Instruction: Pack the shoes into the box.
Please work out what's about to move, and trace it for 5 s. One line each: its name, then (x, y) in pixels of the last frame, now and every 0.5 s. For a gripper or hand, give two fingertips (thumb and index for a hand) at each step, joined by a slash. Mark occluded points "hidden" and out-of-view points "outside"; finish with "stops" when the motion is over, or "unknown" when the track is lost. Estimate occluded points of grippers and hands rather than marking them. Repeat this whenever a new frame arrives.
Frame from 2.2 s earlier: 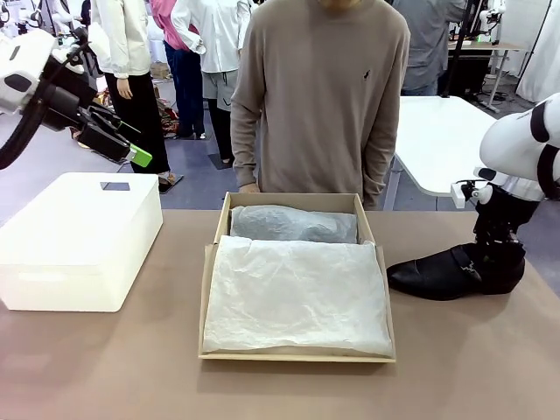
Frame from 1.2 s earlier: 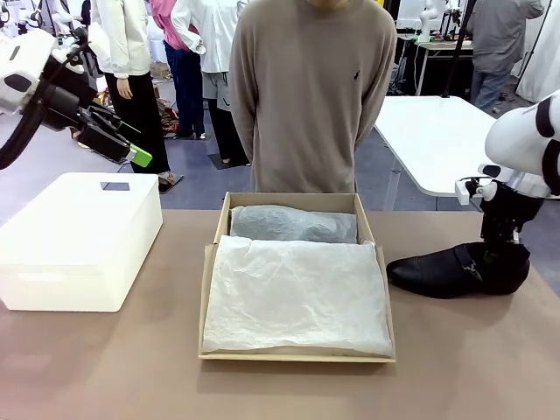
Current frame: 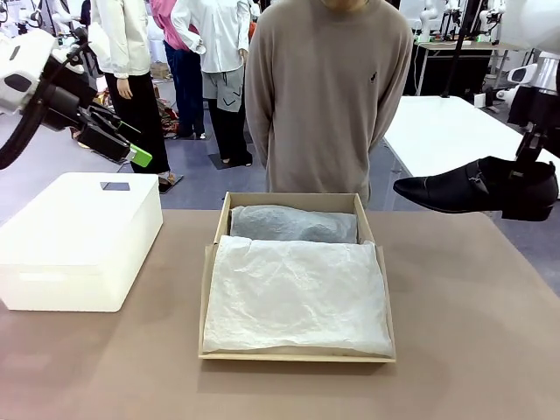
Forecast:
black leather shoe: (479, 188) (479, 190) (467, 176) (443, 174) (415, 174) (413, 175) (403, 170) (375, 166) (341, 181) (335, 182) (334, 179)
robot's right gripper: (509, 190)/(509, 190) (509, 193)/(508, 193) (497, 181)/(496, 181) (468, 180)/(466, 180) (433, 181)/(431, 181) (437, 183)/(434, 183) (422, 173)/(420, 173) (393, 173)/(391, 172) (346, 188)/(344, 187) stops

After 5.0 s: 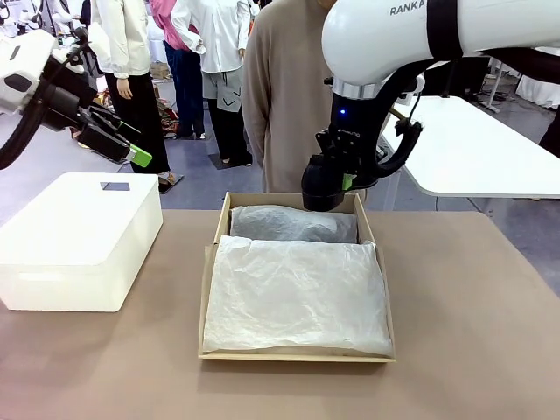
black leather shoe: (334, 179) (331, 173) (317, 186) (316, 189) (309, 197) (302, 205) (297, 206) (294, 210) (293, 215) (292, 220) (291, 223)
robot's right gripper: (343, 188)/(341, 186) (317, 186)/(315, 184) (294, 199)/(293, 197) (293, 201)/(293, 199) (289, 207)/(289, 205) (272, 217)/(272, 216) (267, 215)/(267, 214) (268, 219)/(268, 218) (266, 225)/(266, 224) (264, 232)/(264, 230) (262, 234)/(262, 233)

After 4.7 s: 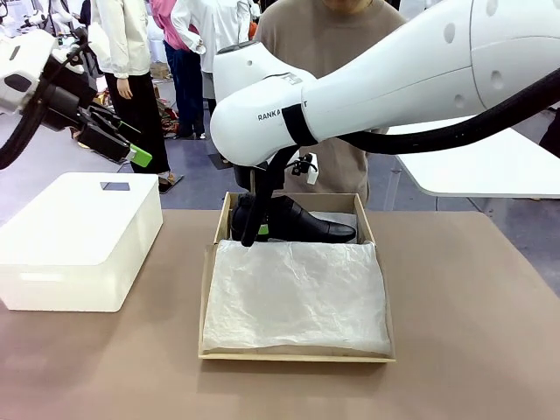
black leather shoe: (291, 222) (291, 229) (289, 246) stops
white tissue paper: (297, 296) (296, 291) (294, 275) stops
hand on the left: outside outside outside outside outside outside outside outside (259, 198)/(253, 207) (270, 176)/(266, 185) (281, 204)/(272, 212)
robot's right gripper: (263, 233)/(263, 232) (262, 235)/(262, 233) (258, 233)/(260, 219) (257, 219)/(261, 195) (256, 220)/(261, 196) (268, 201)/(262, 178) (318, 188)/(288, 171) (344, 193)/(304, 182) (344, 192)/(304, 181) (360, 185)/(316, 178) (394, 184)/(353, 187)

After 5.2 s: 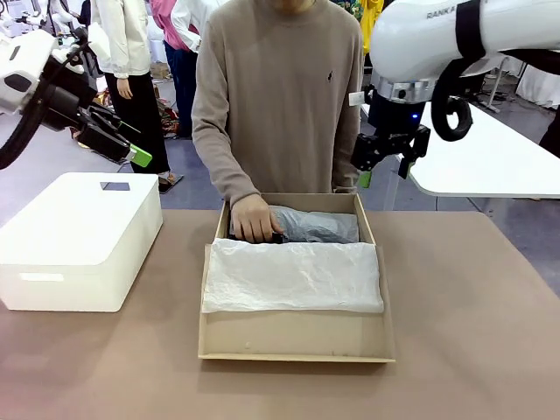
black leather shoe: (289, 246) (291, 234) (291, 243) (291, 244) (291, 245) (291, 245) hidden hidden hidden hidden hidden
white tissue paper: (293, 276) (295, 279) (295, 279) (295, 279) (296, 278) (302, 254) (297, 208) (297, 220) (296, 226) stops
hand on the left: (283, 232)/(270, 241) (282, 217)/(273, 225) (280, 242)/(271, 249) (279, 257)/(268, 276) (275, 274)/(265, 302) (274, 240)/(276, 255) (285, 178)/(289, 184) (283, 192)/(279, 206) (280, 192)/(263, 209) (277, 198)/(262, 209) (275, 188)/(266, 197)
hand on the right: outside outside outside outside outside outside outside (303, 176)/(317, 196) (300, 180)/(323, 209) (298, 174)/(320, 210) (327, 184)/(339, 206)
robot's right gripper: (402, 179)/(365, 186) (413, 184)/(386, 194) (413, 186)/(387, 196) (415, 184)/(392, 194) (427, 180)/(426, 193) (434, 187)/(439, 196) (437, 194)/(439, 196) (438, 194)/(438, 194) (437, 195)/(437, 195) (436, 198)/(436, 199) (436, 216)/(436, 216)

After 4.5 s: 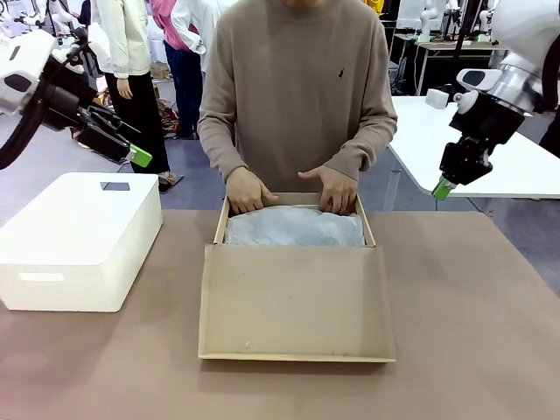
hand on the left: (277, 198)/(262, 209) (275, 188)/(266, 197) (274, 180)/(269, 188) outside outside outside outside outside outside outside outside
hand on the right: (298, 174)/(320, 210) (327, 184)/(339, 206) (349, 192)/(354, 203) outside outside outside outside outside outside outside outside
robot's right gripper: (436, 198)/(436, 199) (436, 216)/(436, 216) (435, 222)/(435, 222) (434, 223)/(434, 223) (423, 236)/(423, 237) (416, 260)/(416, 260) (412, 268)/(412, 269) (412, 270)/(412, 270) (399, 277)/(399, 277) (391, 289)/(391, 289) (384, 299)/(384, 299)

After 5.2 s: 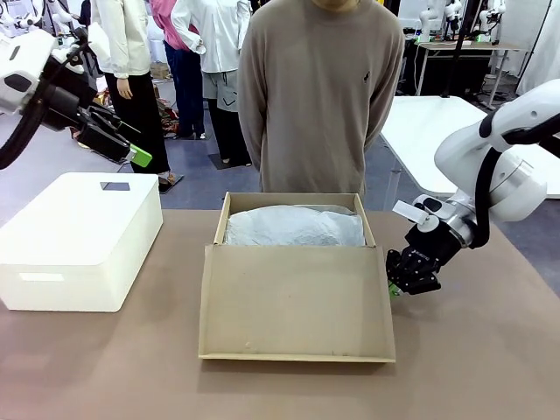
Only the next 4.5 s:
cardboard shoe box with hinged lid: (297, 278) (297, 278) (297, 276) (297, 268) (298, 249) (299, 225) (298, 219) (297, 237) stops
robot's right gripper: (382, 301)/(382, 301) (376, 305)/(376, 306) (372, 304)/(372, 305) (373, 283)/(373, 283) (368, 255)/(369, 255) (371, 240)/(371, 240) (373, 231)/(373, 231) (368, 225)/(368, 225) stops

